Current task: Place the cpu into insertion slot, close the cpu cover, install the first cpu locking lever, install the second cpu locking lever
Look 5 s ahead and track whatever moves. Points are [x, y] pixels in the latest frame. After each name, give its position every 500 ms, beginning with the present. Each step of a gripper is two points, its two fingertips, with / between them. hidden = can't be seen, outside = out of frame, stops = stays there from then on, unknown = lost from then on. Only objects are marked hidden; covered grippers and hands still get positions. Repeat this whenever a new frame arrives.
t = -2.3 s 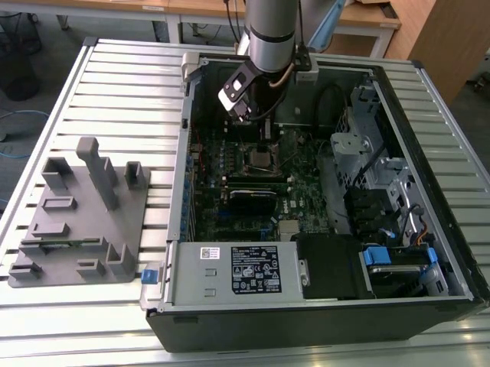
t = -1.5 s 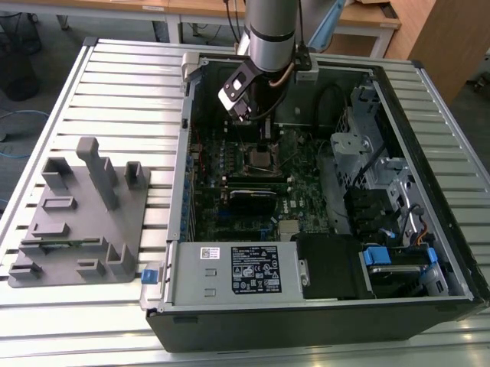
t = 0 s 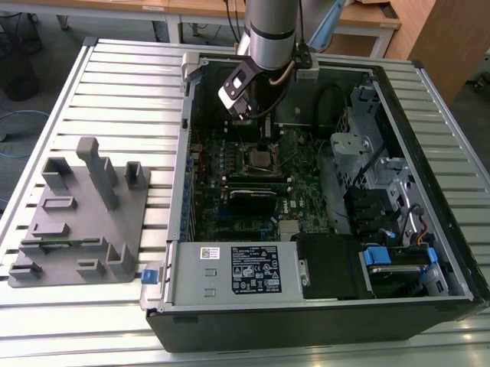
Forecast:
black robot gripper: [262, 151]/[263, 146] [262, 149]/[263, 145] [263, 148]/[263, 143] [263, 147]/[264, 142] [263, 146]/[264, 141] [263, 145]/[264, 140] [263, 144]/[264, 140] [263, 144]/[264, 140] [264, 144]/[264, 139] stops

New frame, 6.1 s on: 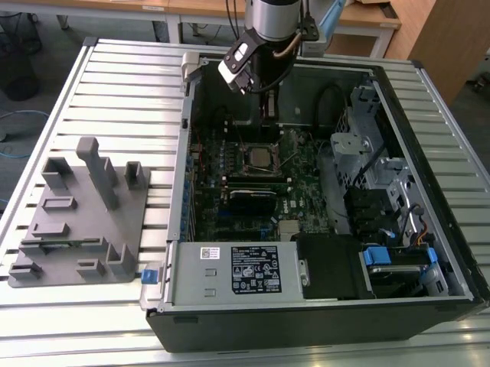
black robot gripper: [266, 135]/[266, 130] [266, 135]/[266, 130] [267, 134]/[267, 130] [268, 134]/[269, 129] [272, 134]/[273, 129] [277, 134]/[277, 129] [281, 134]/[282, 129] [285, 134]/[285, 129] [288, 134]/[289, 130] stops

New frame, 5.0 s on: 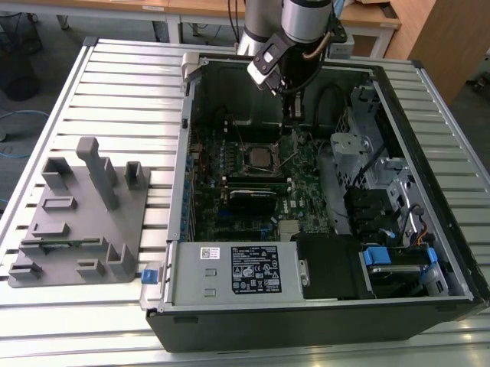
black robot gripper: [290, 135]/[291, 130] [292, 135]/[293, 130] [297, 135]/[298, 130] [302, 135]/[303, 130] [307, 135]/[308, 130] [310, 136]/[311, 131] [311, 138]/[311, 133] [311, 140]/[311, 135] [309, 142]/[310, 138] [308, 143]/[309, 138] [301, 143]/[302, 138]

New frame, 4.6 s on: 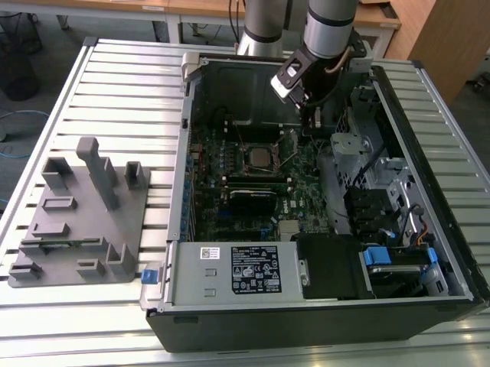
metal CPU socket cover: [286, 149] [282, 148] [277, 148] [272, 151] [267, 154] [261, 157] stops
black robot gripper: [308, 143]/[309, 138] [299, 143]/[300, 138] [292, 143]/[293, 138] [286, 143]/[287, 138] [281, 143]/[281, 138] [275, 143]/[276, 138] [273, 143]/[274, 138] stops

